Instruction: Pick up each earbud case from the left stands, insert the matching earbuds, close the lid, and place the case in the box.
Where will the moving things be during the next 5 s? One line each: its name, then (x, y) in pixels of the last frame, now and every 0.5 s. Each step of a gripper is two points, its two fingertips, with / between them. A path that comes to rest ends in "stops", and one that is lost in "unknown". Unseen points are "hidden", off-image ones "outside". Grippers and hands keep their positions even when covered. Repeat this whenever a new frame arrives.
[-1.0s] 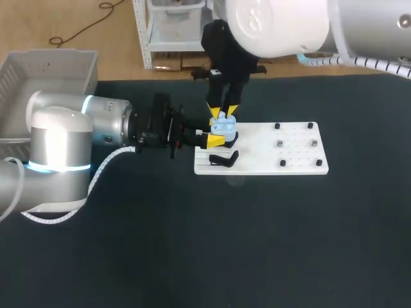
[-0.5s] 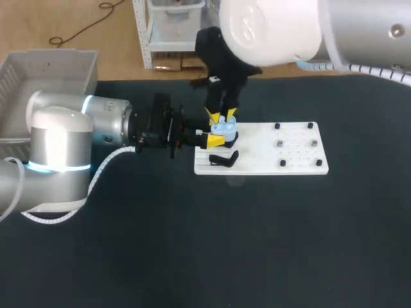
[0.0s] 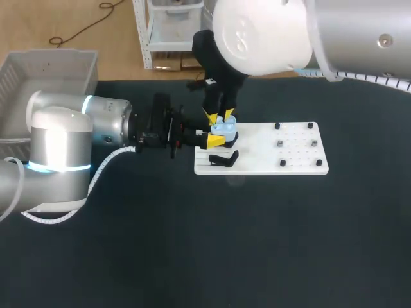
robot's right gripper: (215, 122)/(221, 120) (215, 124)/(222, 122) (216, 124)/(223, 122) (216, 124)/(223, 122) (215, 124)/(222, 122) (206, 126)/(227, 119) (219, 97)/(259, 99) (230, 103)/(268, 110) (227, 115)/(265, 120) (228, 121)/(268, 126) (239, 101)/(279, 106)

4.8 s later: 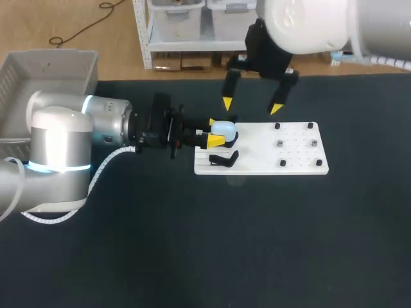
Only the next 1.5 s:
light blue earbud case: (223, 131) (213, 115) (188, 82) (121, 60)
robot's left gripper: (225, 130)/(224, 138) (214, 113)/(214, 121) (189, 81)/(189, 89) (120, 63)/(123, 68)
robot's right gripper: (230, 108)/(269, 113) (255, 109)/(295, 113) (268, 117)/(309, 121) (269, 118)/(309, 122)

